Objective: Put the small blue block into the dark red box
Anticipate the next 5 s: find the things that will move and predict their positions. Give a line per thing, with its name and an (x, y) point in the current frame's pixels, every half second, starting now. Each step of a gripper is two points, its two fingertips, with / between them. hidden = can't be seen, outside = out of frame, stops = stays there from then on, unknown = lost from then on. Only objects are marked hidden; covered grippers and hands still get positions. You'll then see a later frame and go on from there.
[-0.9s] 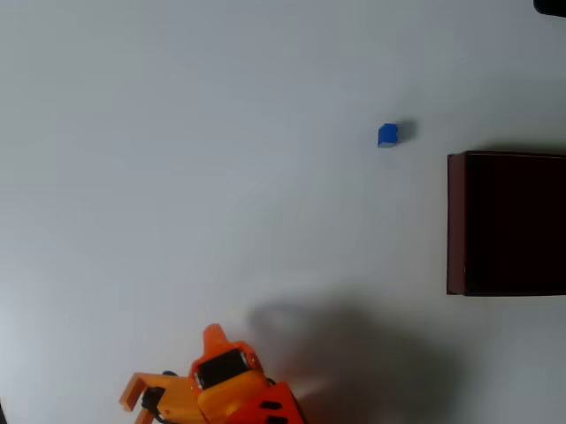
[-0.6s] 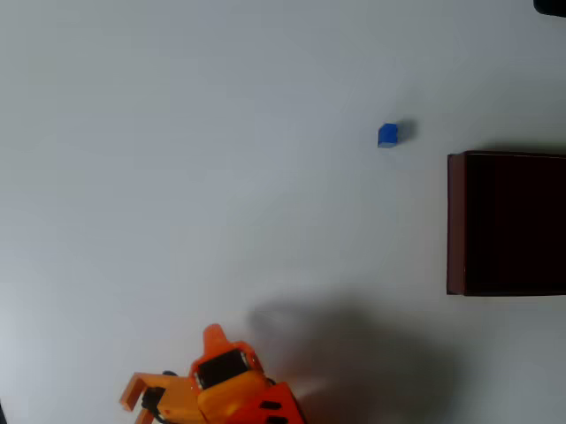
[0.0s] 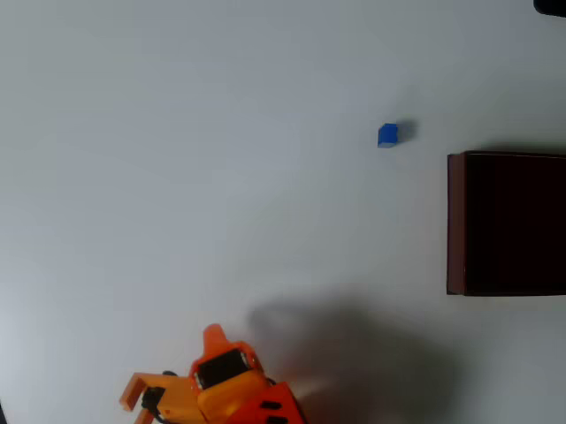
orange robot gripper: (213, 325)/(211, 330) (218, 323)/(215, 329) (232, 299)/(229, 306) (343, 224)/(334, 230) (404, 173)/(381, 175) (423, 154)/(382, 148) (418, 148)/(380, 142) (414, 142)/(377, 136) (407, 138)/(377, 133) (398, 136)/(378, 133) (421, 132)/(402, 131)

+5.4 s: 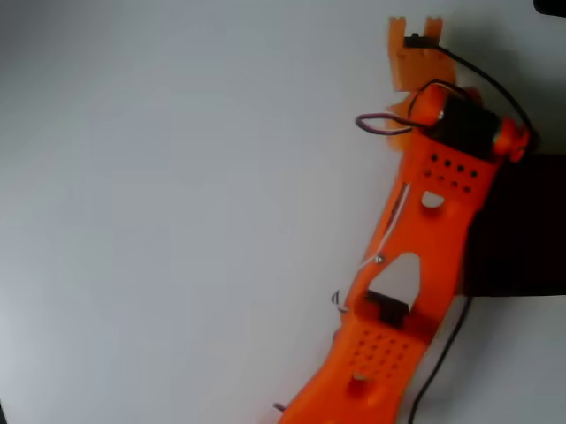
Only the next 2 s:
orange robot gripper: (439, 129)/(420, 130) (507, 204)/(484, 207) (500, 260)/(478, 264) (380, 287)/(368, 293) (259, 314)/(258, 321)

